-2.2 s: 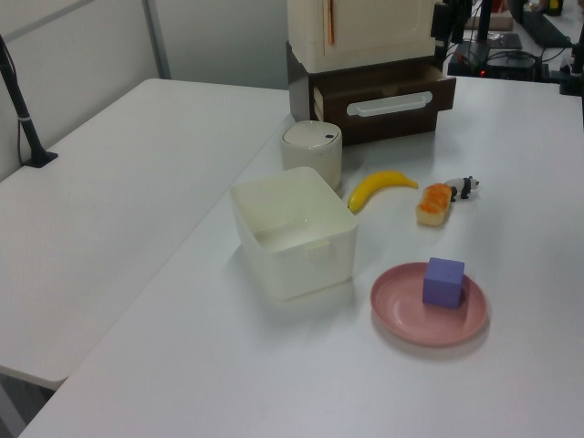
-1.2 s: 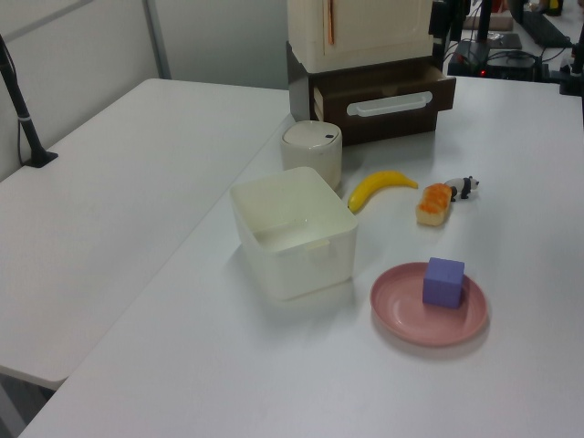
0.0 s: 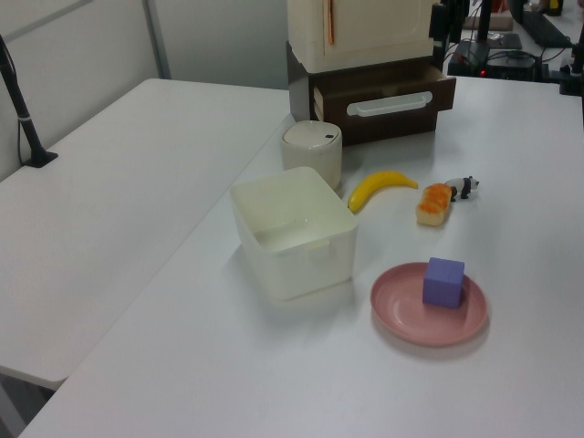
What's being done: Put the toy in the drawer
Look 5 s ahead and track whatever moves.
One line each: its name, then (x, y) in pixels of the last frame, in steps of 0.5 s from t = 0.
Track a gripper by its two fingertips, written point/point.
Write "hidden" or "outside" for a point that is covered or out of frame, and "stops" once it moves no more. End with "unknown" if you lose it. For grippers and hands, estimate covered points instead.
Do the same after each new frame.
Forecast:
gripper: (454, 42)/(438, 57) (470, 67)/(461, 86) (476, 110)/(476, 133) (477, 109)/(477, 133) (477, 109)/(477, 133) (477, 109)/(477, 133) (478, 111)/(478, 134) (476, 132)/(477, 155) (466, 149)/(470, 174) (463, 167)/(468, 194) (465, 178)/(466, 192)

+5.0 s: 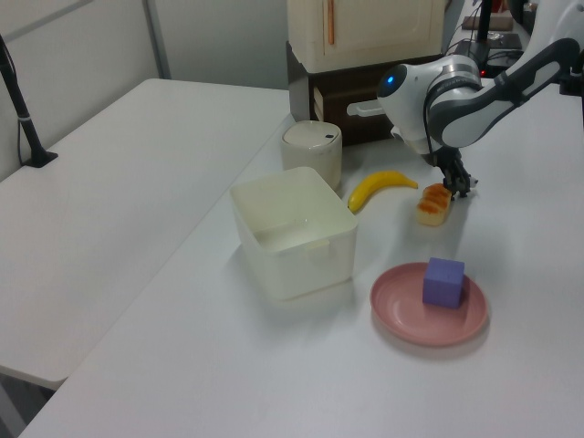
black and white toy cow: (460, 186) (450, 177) (429, 148) (398, 92) (388, 52) (385, 65) (378, 89) hidden hidden hidden hidden
gripper: (464, 177)/(466, 191) (457, 170)/(458, 182) (437, 146)/(435, 158) (406, 89)/(399, 97) (399, 59)/(388, 65) (406, 50)/(395, 55) (420, 41)/(390, 53) (423, 40)/(392, 52) (452, 21)/(420, 26) (453, 15)/(422, 18) (445, 28)/(420, 35)

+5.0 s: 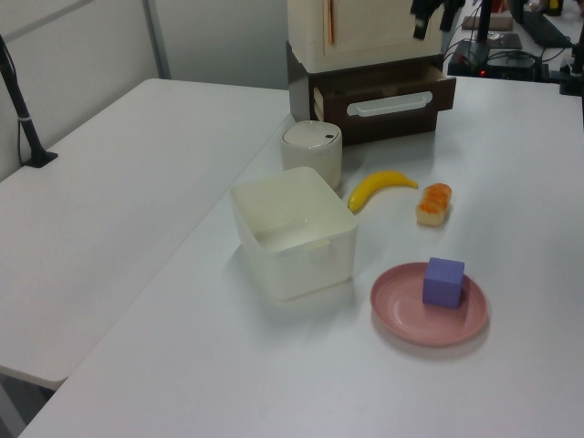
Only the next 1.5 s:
gripper: (445, 30)/(420, 37) (442, 48)/(426, 59) (443, 55)/(428, 67) (446, 47)/(429, 58)

